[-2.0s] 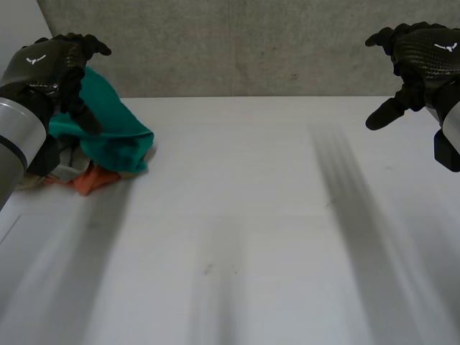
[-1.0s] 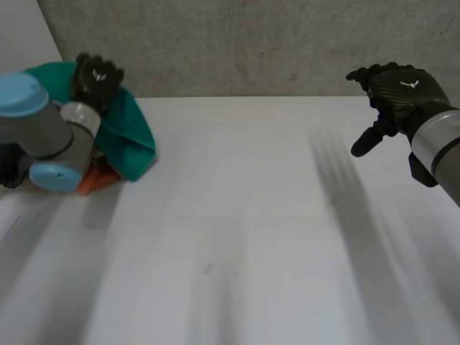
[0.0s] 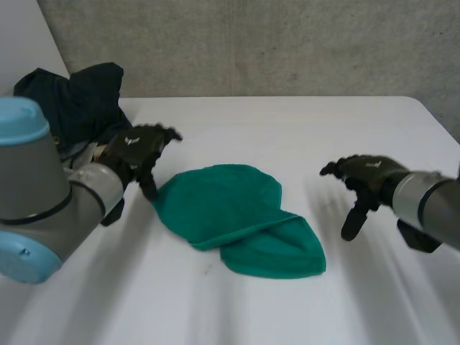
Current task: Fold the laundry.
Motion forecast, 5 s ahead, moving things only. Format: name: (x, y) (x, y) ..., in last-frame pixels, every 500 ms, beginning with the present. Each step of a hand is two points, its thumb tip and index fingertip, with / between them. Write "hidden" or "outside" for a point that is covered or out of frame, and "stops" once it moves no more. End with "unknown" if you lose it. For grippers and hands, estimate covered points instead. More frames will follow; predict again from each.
green towel: (239, 219) (236, 205) (237, 188) (243, 201) (242, 208) (243, 181) (242, 112) (241, 43) (252, 120) (256, 169) (258, 180)
left robot hand: (152, 197)/(180, 139) (162, 204)/(183, 166) (163, 146)/(179, 121) (167, 161)/(189, 125) (177, 185)/(198, 148) (175, 162)/(185, 146) (145, 86)/(154, 73) (115, 11)/(124, 0) (140, 128)/(153, 108) (143, 202)/(157, 179) (113, 212)/(126, 196)
right robot hand: (346, 236)/(323, 172) (305, 209)/(286, 168) (316, 157)/(305, 136) (319, 165)/(310, 145) (310, 193)/(300, 170) (327, 167)/(317, 147) (360, 87)/(352, 73) (394, 7)/(388, 0) (381, 130)/(377, 117) (373, 204)/(370, 187) (401, 211)/(392, 194)

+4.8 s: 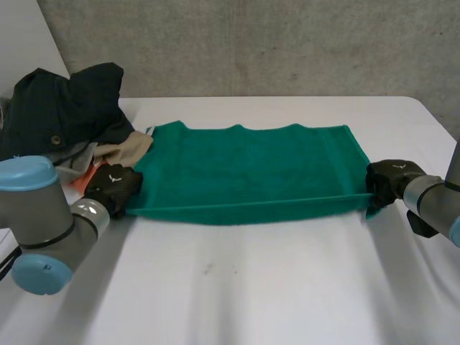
green towel: (252, 172) (267, 190) (279, 200) (277, 204) (301, 206) (303, 205) (278, 206) (267, 214) (260, 216) (251, 216) (249, 218)
left robot hand: (126, 208)/(138, 189) (93, 218)/(108, 206) (140, 177)/(149, 161) (162, 159)/(180, 123) (154, 180)/(181, 130) (141, 196)/(174, 136) (131, 200)/(164, 138) (135, 198)/(169, 135) (148, 186)/(182, 120) (183, 201)/(211, 137) (215, 239)/(244, 183)
right robot hand: (373, 205)/(369, 188) (443, 219)/(425, 202) (420, 187)/(404, 167) (404, 155)/(390, 112) (438, 182)/(433, 158) (376, 197)/(368, 179) (275, 202)/(250, 166) (312, 204)/(286, 159) (296, 194)/(273, 153) (270, 217)/(246, 158) (277, 234)/(264, 185)

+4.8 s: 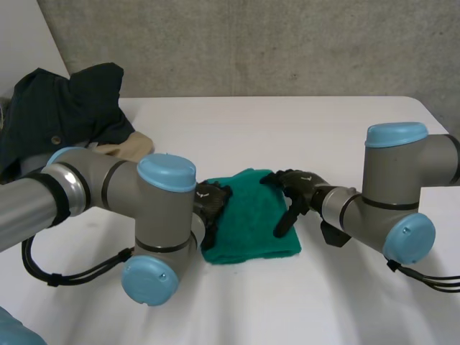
green towel: (249, 218) (248, 217) (247, 217) (294, 196) (374, 163) (423, 144) (425, 147) stops
dark navy shorts: (63, 117) (63, 117) (63, 117) (63, 117) (63, 117) (63, 117) (63, 117) (141, 154) (237, 204) (242, 205) (255, 198)
left robot hand: (207, 246)/(229, 191) (226, 229)/(267, 171) (246, 212)/(305, 151) (255, 200)/(323, 135) (257, 191)/(326, 123) (195, 159)/(249, 97) (36, 90)/(49, 50) (131, 134)/(143, 113) (224, 166)/(244, 129) (203, 184)/(231, 123) (219, 192)/(244, 136)
right robot hand: (277, 234)/(262, 181) (277, 235)/(265, 190) (277, 236)/(268, 200) (323, 214)/(320, 188) (399, 177)/(405, 163) (425, 170)/(424, 147) (376, 206)/(344, 147) (372, 211)/(342, 148) (375, 200)/(355, 133) (359, 195)/(335, 132) (342, 165)/(317, 107)

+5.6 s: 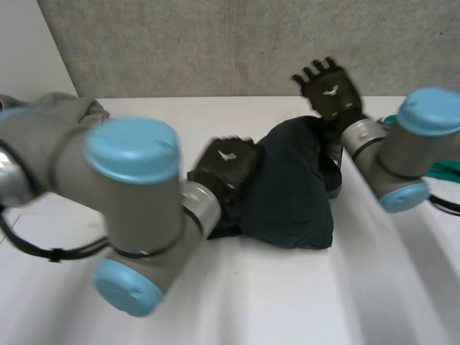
dark navy shorts: (272, 189) (269, 196) (267, 201) (261, 172) (255, 124) (255, 67) (255, 151) (255, 161) (255, 170) (256, 179) (257, 187)
left robot hand: (239, 201)/(259, 152) (199, 208)/(226, 167) (171, 210)/(199, 180) (158, 155)/(178, 132) (140, 104)/(158, 80) outside (194, 173)/(206, 149) (198, 157)/(211, 132) (203, 141)/(215, 116) (202, 134)/(217, 102) (193, 141)/(216, 92)
right robot hand: (322, 129)/(295, 78) (315, 211)/(291, 156) (307, 269)/(287, 223) (348, 175)/(331, 148) (392, 90)/(375, 68) outside (317, 153)/(310, 129) (318, 151)/(312, 128) (319, 149)/(313, 126) (333, 154)/(326, 129) (367, 171)/(354, 139)

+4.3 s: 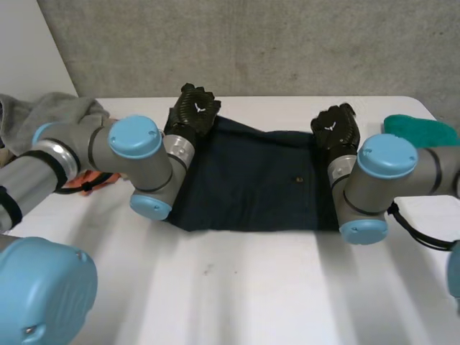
dark navy shorts: (255, 176) (257, 184) (258, 192) (259, 193) (261, 194) (266, 199) (251, 208) (245, 211) (245, 212) (243, 213) (241, 213)
left robot hand: (206, 131)/(217, 106) (196, 138)/(216, 96) (187, 145)/(215, 86) (180, 160)/(213, 92) (190, 159)/(224, 87) (185, 157)/(217, 81) (163, 140)/(190, 60) (199, 146)/(226, 80) (225, 182)/(248, 132) (220, 149)/(264, 82) (245, 161)/(313, 85)
right robot hand: (320, 147)/(314, 125) (353, 164)/(343, 135) (387, 181)/(372, 145) (346, 207)/(335, 160) (356, 228)/(349, 189) (356, 219)/(346, 189) (258, 228)/(219, 184) (269, 196)/(240, 138) (285, 200)/(265, 141) (297, 218)/(272, 153) (274, 248)/(252, 180)

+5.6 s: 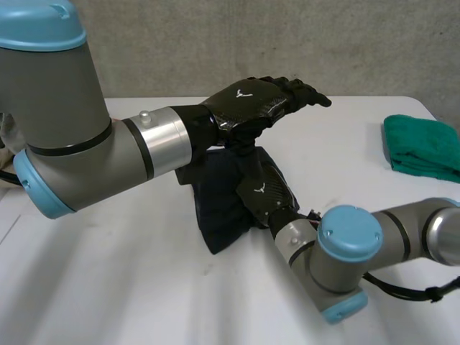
dark navy shorts: (237, 193) (302, 109) (428, 114) (428, 128) stops
grey towel: (52, 133) (52, 133) (52, 133) (52, 133) hidden (53, 131) (93, 121) (223, 146) (259, 196) stops
left robot hand: (252, 176)/(328, 103) (247, 133)/(326, 46) (257, 144)/(338, 59) (268, 168)/(351, 87) (232, 142)/(311, 54) (48, 105)/(73, 54) (97, 83)/(109, 60) (208, 109)/(229, 72) (208, 192)/(242, 129) (240, 224)/(267, 183) (249, 224)/(270, 196)
right robot hand: (255, 219)/(241, 183) (325, 104)/(315, 67) (449, 129)/(447, 83) (459, 147)/(455, 99) outside (322, 182)/(289, 117) (338, 198)/(310, 134) (354, 183)/(331, 116) (348, 201)/(324, 140) (348, 245)/(325, 184) (351, 248)/(332, 186)

